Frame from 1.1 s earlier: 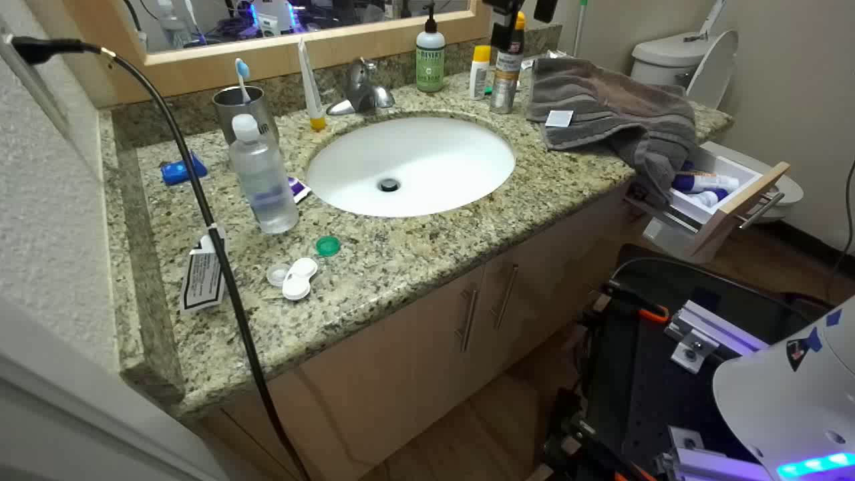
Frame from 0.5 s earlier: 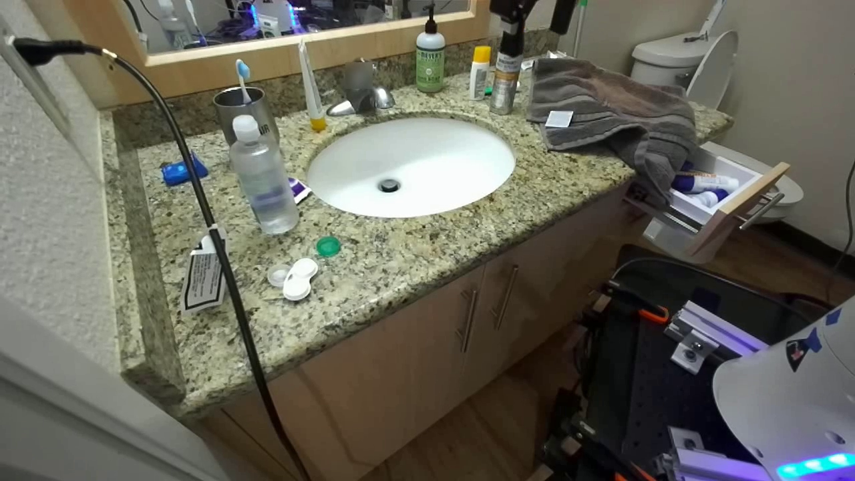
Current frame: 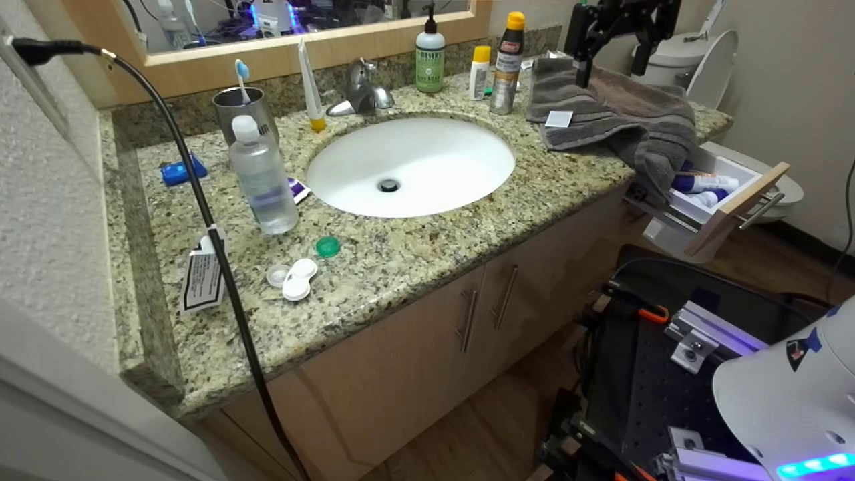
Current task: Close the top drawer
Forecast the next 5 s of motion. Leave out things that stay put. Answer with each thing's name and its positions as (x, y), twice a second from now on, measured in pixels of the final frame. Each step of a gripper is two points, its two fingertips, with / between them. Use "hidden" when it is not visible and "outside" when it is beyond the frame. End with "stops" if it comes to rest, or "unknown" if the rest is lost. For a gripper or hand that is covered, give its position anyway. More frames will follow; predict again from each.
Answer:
gripper: (632, 73)/(582, 85) (633, 74)/(583, 86) (655, 79)/(602, 82) (700, 91)/(646, 86) (700, 91)/(645, 85) (756, 122)/(697, 118) (800, 153)/(735, 154) (796, 154)/(732, 156) (820, 182)/(755, 186) (826, 192)/(761, 198) (815, 199)/(751, 204)

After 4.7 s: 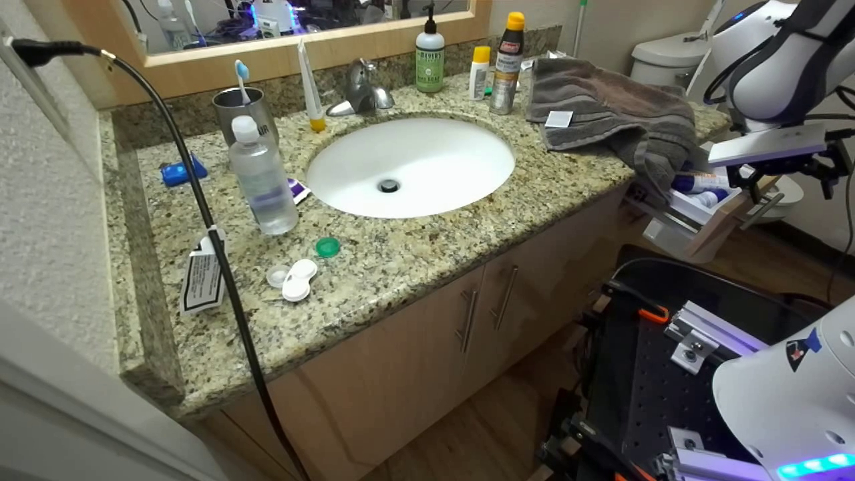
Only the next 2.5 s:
wooden drawer with metal handle: (708, 202) (694, 198) (679, 194) (660, 188) stops
gripper: (822, 195)/(757, 201) (804, 198)/(742, 201) (763, 201)/(709, 192) (736, 200)/(692, 183) (731, 202)/(691, 182) (745, 193)/(703, 173)

